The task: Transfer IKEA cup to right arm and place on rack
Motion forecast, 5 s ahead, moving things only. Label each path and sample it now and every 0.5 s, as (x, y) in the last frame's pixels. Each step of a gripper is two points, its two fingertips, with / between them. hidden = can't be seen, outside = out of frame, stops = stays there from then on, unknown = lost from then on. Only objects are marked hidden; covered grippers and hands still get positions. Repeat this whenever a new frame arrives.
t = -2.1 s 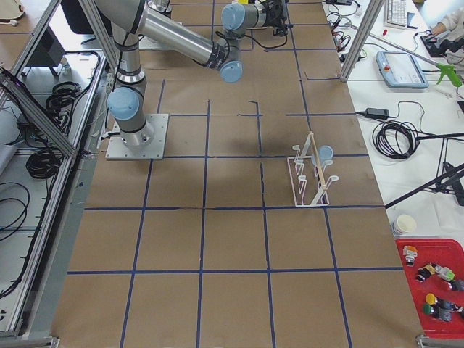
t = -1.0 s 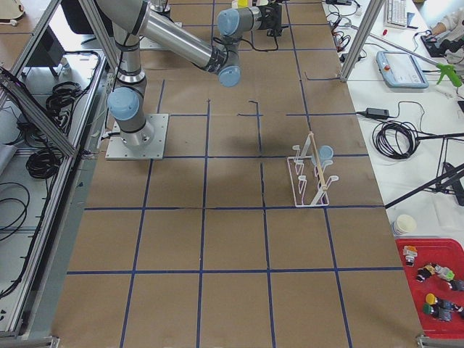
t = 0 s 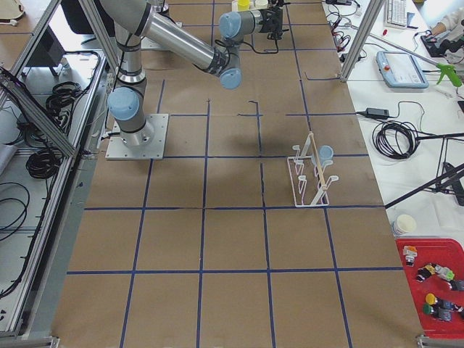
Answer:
pink cup: hidden hidden hidden hidden (298, 6) (290, 6) (280, 6) (271, 6) (269, 6) (269, 9) (269, 12)
robot's left gripper: outside outside outside (287, 1)/(287, 1) (291, 7)/(290, 7) (286, 12)/(285, 12) (274, 14)/(273, 14) (265, 12)/(264, 12) (260, 6)/(260, 7) (261, 9)/(260, 9) (262, 11)/(261, 12)
robot's right gripper: (289, 6)/(287, 29) (289, 7)/(288, 30) (290, 7)/(288, 30) (290, 8)/(288, 31) (291, 7)/(287, 30) (291, 14)/(287, 35) (291, 15)/(287, 36) (292, 18)/(287, 38) (291, 20)/(287, 39) (289, 19)/(284, 38) (279, 7)/(275, 26)

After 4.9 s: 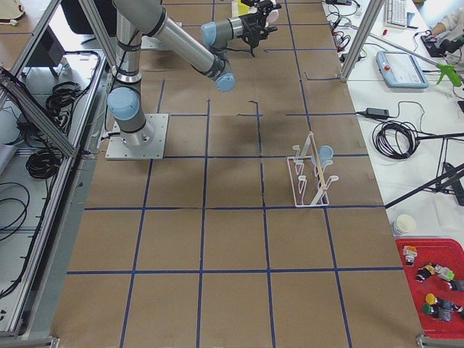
robot's right gripper: (281, 9)/(277, 28) (277, 11)/(273, 30) (278, 18)/(273, 36) (278, 17)/(273, 35) (275, 12)/(269, 30) (275, 8)/(270, 26) (275, 7)/(270, 25) (276, 11)/(270, 28) (276, 9)/(270, 27) (276, 3)/(270, 21) (275, 2)/(270, 20)

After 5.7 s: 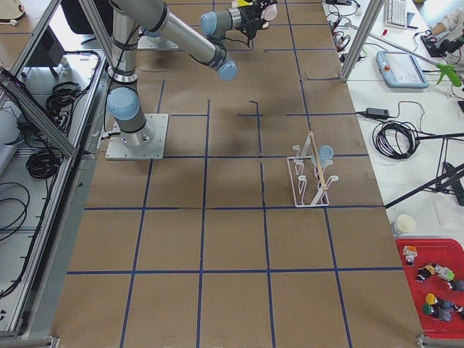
pink cup: (268, 12) (268, 12) (269, 12) (270, 12) (279, 21) (288, 31) (297, 43) (306, 68) (313, 100) (321, 127) (329, 150)
robot's left gripper: (260, 8)/(259, 8) (260, 8)/(260, 8) (267, 7)/(255, 9) (270, 2)/(253, 4) outside outside (278, 1)/(271, 4) (275, 3)/(271, 7) outside/(269, 5) outside/(260, 0) outside/(249, 0)
robot's right gripper: (276, 3)/(271, 19) (276, 4)/(272, 17) (276, 4)/(272, 17) (277, 5)/(273, 18) (287, 11)/(282, 25) (295, 21)/(293, 37) (302, 32)/(304, 49) (313, 57)/(316, 72) (320, 87)/(323, 100) (325, 115)/(329, 129) (338, 141)/(343, 157)

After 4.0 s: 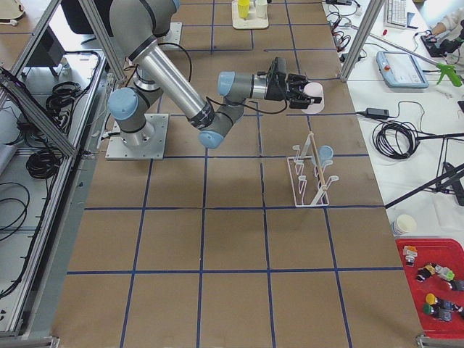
pink cup: (312, 98) (321, 126) (329, 150) (335, 160) (340, 165) (343, 163) (341, 165) (339, 167) (338, 169) (337, 172) (333, 179)
robot's left gripper: outside/(270, 5) outside/(260, 0) outside/(250, 0) outside stops
robot's right gripper: (320, 86)/(323, 99) (325, 113)/(328, 127) (337, 140)/(342, 156) (343, 152)/(348, 167) (348, 154)/(353, 169) (348, 153)/(354, 168) (346, 156)/(352, 171) (344, 156)/(351, 171) (344, 160)/(350, 175) stops

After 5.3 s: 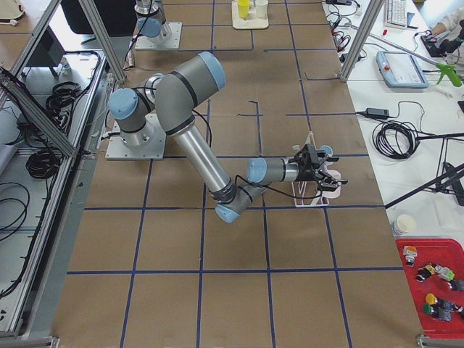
robot's right gripper: (340, 160)/(347, 181) (341, 159)/(348, 180) (346, 150)/(354, 173) (351, 141)/(359, 164) (340, 132)/(345, 155) (316, 108)/(319, 130) (288, 75)/(291, 95) (260, 54)/(264, 72) (245, 42)/(250, 58) (234, 40)/(239, 54) (229, 43)/(233, 58)

